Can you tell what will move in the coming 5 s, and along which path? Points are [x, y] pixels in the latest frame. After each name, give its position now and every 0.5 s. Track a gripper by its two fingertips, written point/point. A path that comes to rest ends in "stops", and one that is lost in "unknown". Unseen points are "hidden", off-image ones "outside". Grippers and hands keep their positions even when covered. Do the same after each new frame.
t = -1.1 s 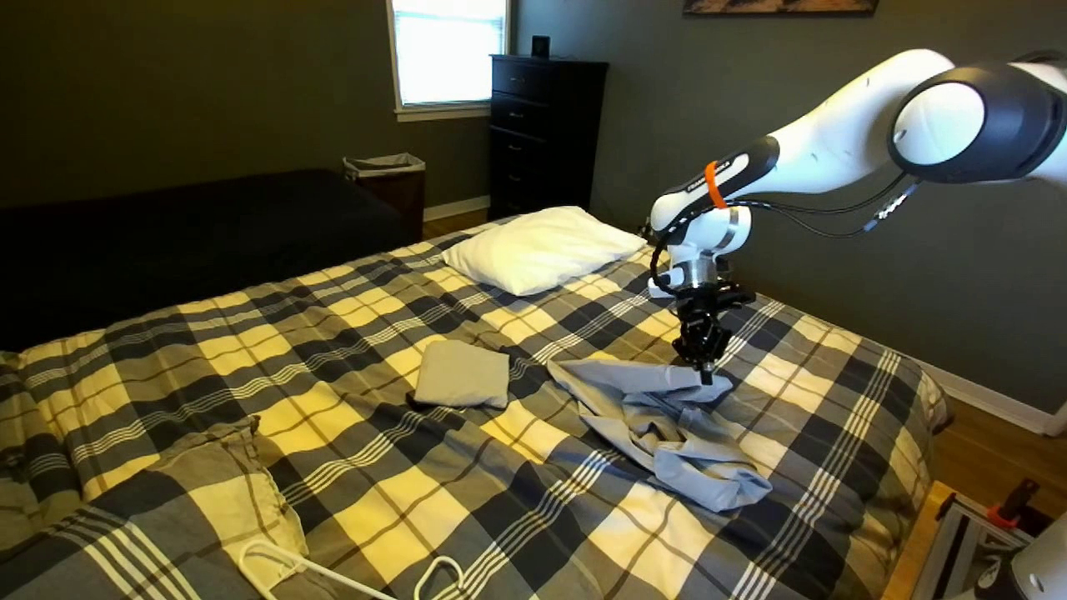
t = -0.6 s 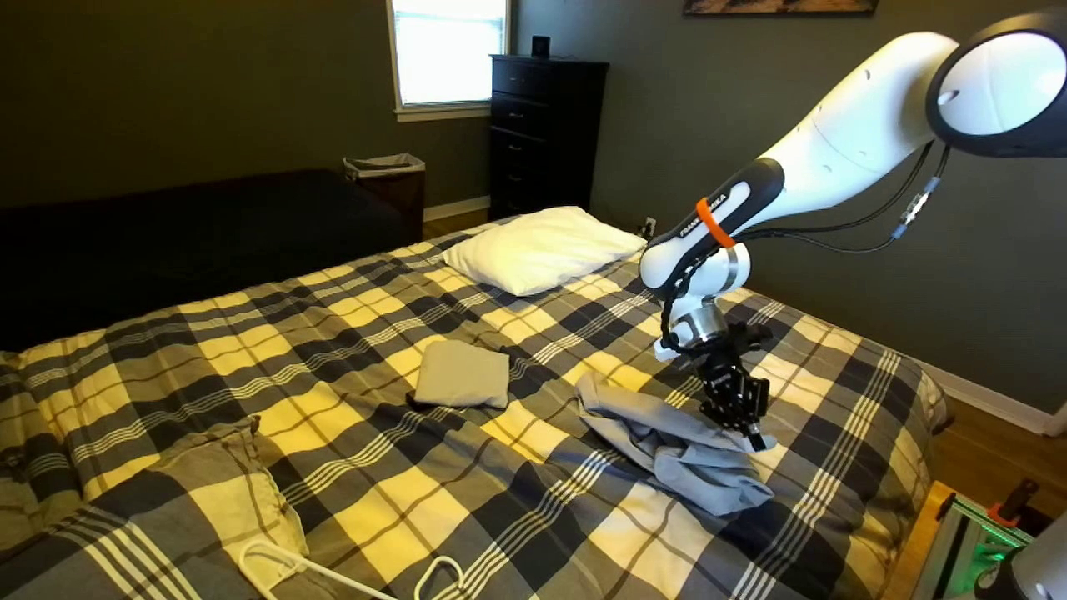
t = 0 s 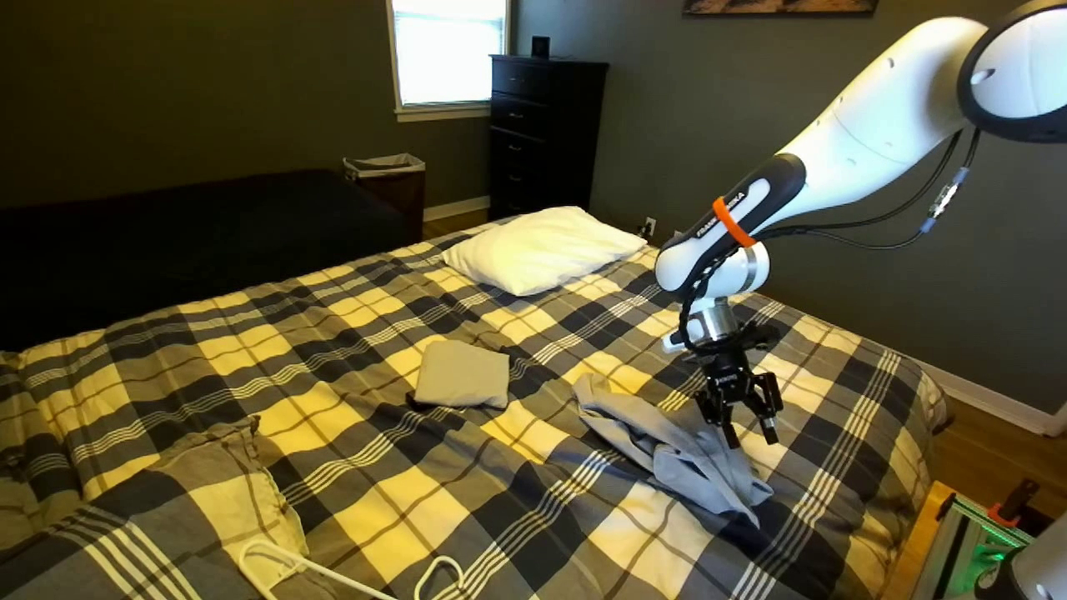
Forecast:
gripper: [739, 447]/[774, 443] [700, 386]/[743, 397] [666, 353]/[696, 376] [650, 351]/[673, 375] [621, 343]/[623, 365] [601, 357]/[592, 377] [592, 368]/[582, 386] [581, 384]/[578, 390] [586, 388]/[586, 388] [619, 380]/[620, 380] [662, 372]/[662, 372]

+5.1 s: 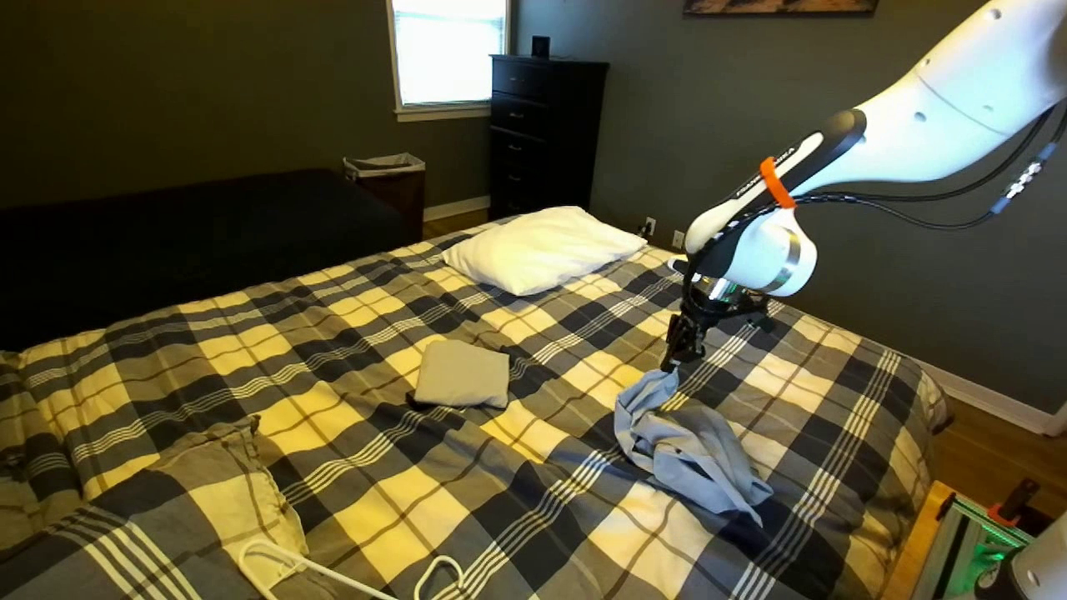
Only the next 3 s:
crumpled gray garment: [689, 450] [692, 450] [707, 455] [708, 460] [706, 464] [703, 468] [700, 472]
gripper: [666, 372]/[667, 372] [678, 375]/[678, 375] [755, 416]/[756, 417] [769, 426]/[770, 427] [739, 477]/[740, 478] [727, 498]/[736, 509] [724, 446]/[756, 476]

